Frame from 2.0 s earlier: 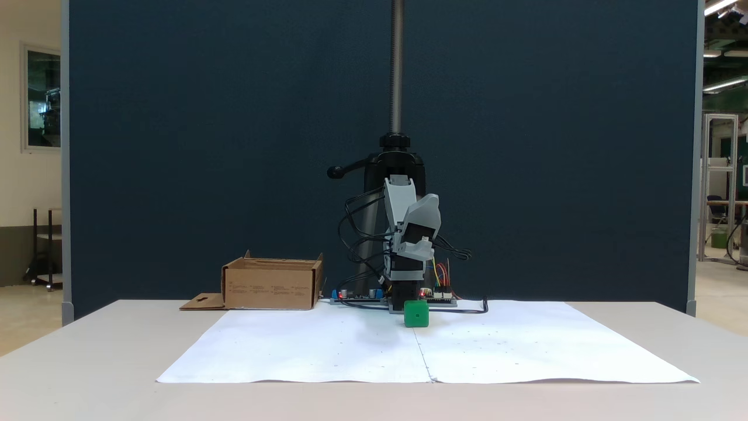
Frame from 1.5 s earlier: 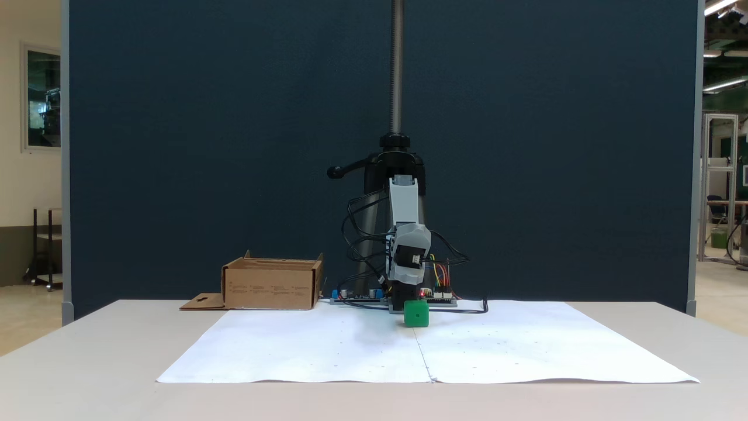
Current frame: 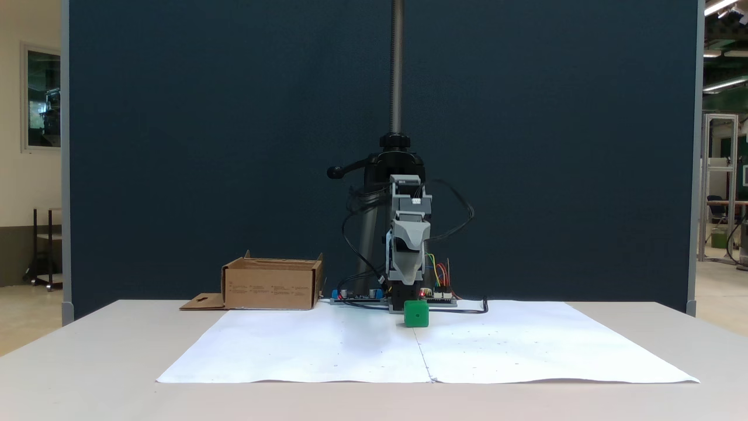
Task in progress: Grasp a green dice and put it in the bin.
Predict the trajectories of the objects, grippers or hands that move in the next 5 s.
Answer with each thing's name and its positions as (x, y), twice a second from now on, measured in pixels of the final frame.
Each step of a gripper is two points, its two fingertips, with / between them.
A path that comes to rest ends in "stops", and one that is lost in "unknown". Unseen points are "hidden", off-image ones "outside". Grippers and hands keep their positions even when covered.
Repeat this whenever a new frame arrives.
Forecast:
gripper: (420, 248)/(415, 274) (411, 260)/(412, 269) (409, 259)/(412, 260) (419, 272)/(418, 269) (425, 290)/(423, 289) (426, 299)/(423, 296) (426, 312)/(423, 308) (426, 315)/(424, 313) (423, 321)/(422, 318) stops

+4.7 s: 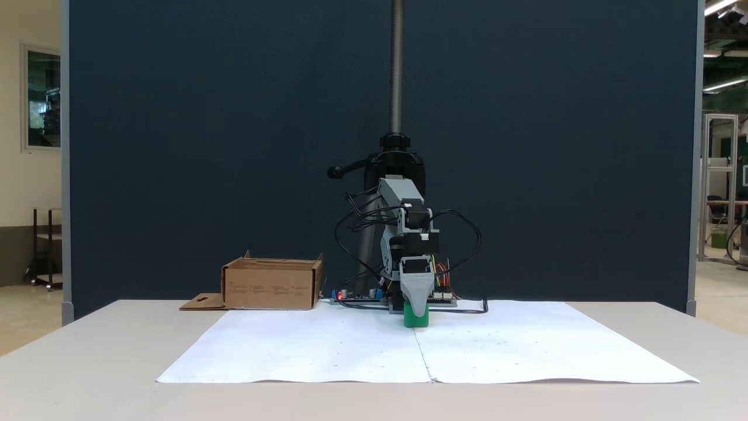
green dice: (416, 313) (416, 313) (416, 313) (416, 313) (416, 313) (414, 313) (390, 293) (341, 249) (292, 238) (243, 227) (257, 241)
gripper: (425, 322)/(423, 322) (425, 323)/(422, 322) (421, 326)/(419, 325) (421, 326)/(419, 325) (421, 331)/(419, 328) (420, 331)/(419, 329) (400, 314)/(404, 322) (316, 238)/(326, 255) (249, 238)/(261, 254) (224, 227)/(233, 241) (241, 247)/(251, 258)

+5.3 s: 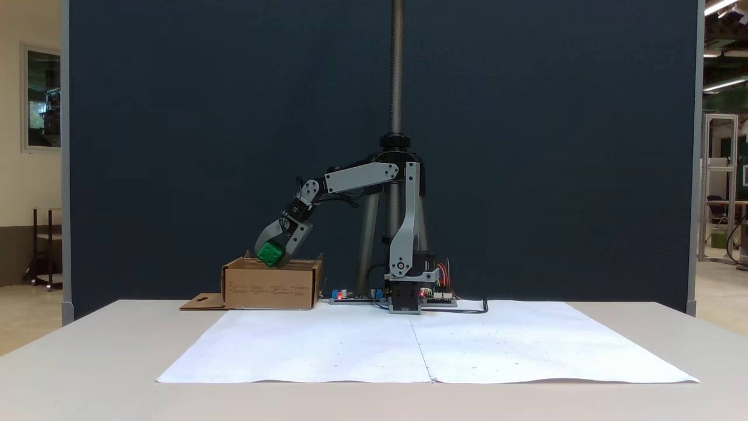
gripper: (254, 260)/(266, 269) (244, 252)/(267, 268) (245, 181)/(264, 210) (323, 141)/(331, 179) (413, 159)/(411, 199) (413, 229)/(411, 265) (425, 272)/(420, 305) (424, 236)/(420, 274) (419, 193)/(417, 230) stops

